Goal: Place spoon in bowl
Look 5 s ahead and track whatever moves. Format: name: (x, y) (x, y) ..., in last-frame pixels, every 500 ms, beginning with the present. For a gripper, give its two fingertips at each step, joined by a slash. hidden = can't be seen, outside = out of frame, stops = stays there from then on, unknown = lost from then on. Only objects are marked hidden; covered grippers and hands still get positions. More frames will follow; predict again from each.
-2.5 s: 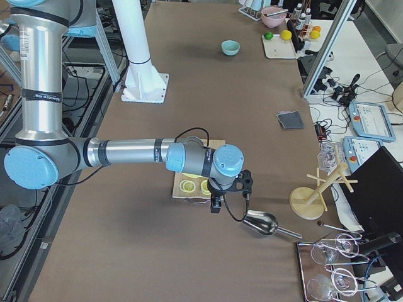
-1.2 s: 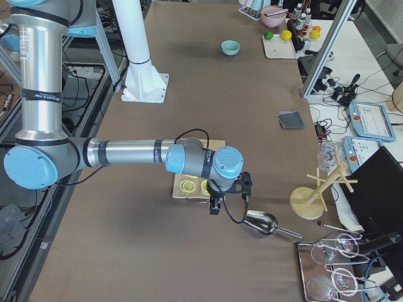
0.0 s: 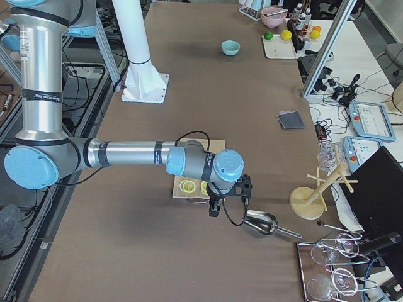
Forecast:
light green bowl: (230, 48) (230, 48) (230, 48) (230, 48) (230, 48) (231, 51) (232, 61) (234, 72) (233, 77) (231, 81) (230, 84)
left gripper: (213, 216)/(214, 213) (215, 215)/(215, 212) (216, 214)/(216, 211) (217, 213)/(217, 210) (217, 213)/(217, 210) (217, 212)/(218, 209) (218, 210)/(219, 207) (219, 208)/(220, 205) (220, 193)/(220, 190) (220, 176)/(220, 173) (220, 163)/(219, 161)
right gripper: outside outside outside (233, 43)/(233, 40) (231, 45)/(231, 42) (230, 49)/(230, 46) (230, 59)/(230, 56) (231, 69)/(230, 66) (231, 74)/(230, 71) stops

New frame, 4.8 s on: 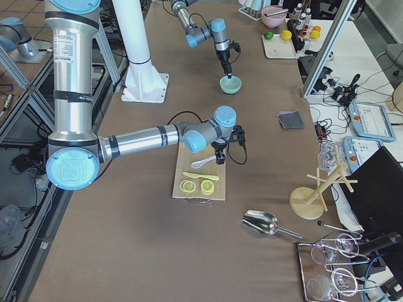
white spoon: (203, 162) (203, 162) (203, 162) (203, 161) (204, 159) (206, 152) (212, 131) (215, 111) (221, 98) (228, 85) (232, 77)
left gripper: (220, 164)/(220, 162) (219, 161)/(218, 159) (217, 162)/(215, 158) (216, 163)/(214, 156) (216, 160)/(214, 155) (217, 152)/(216, 149) (222, 132)/(221, 129) (223, 112)/(223, 109) (228, 99)/(228, 96) (233, 86)/(233, 83) (237, 78)/(236, 76)
right gripper: (230, 79)/(229, 76) (233, 67)/(232, 64) (233, 64)/(233, 62) (234, 63)/(234, 61) (235, 62)/(235, 60) (238, 58)/(237, 56) (243, 47)/(242, 44) (249, 36)/(249, 33) (248, 30)/(247, 28) (246, 25)/(246, 22) (246, 21)/(245, 18)

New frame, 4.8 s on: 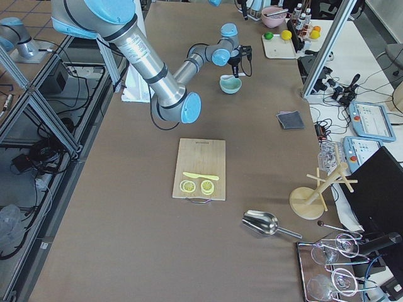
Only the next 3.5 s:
white spoon: (232, 76) (233, 79) (235, 83) hidden hidden hidden (236, 84) (236, 84)
left gripper: (237, 77)/(236, 75) (237, 80)/(236, 77) (237, 82)/(236, 79) (241, 90)/(240, 88) (247, 108)/(246, 105) (250, 151)/(249, 148) (238, 190)/(238, 187) (221, 211)/(222, 208)

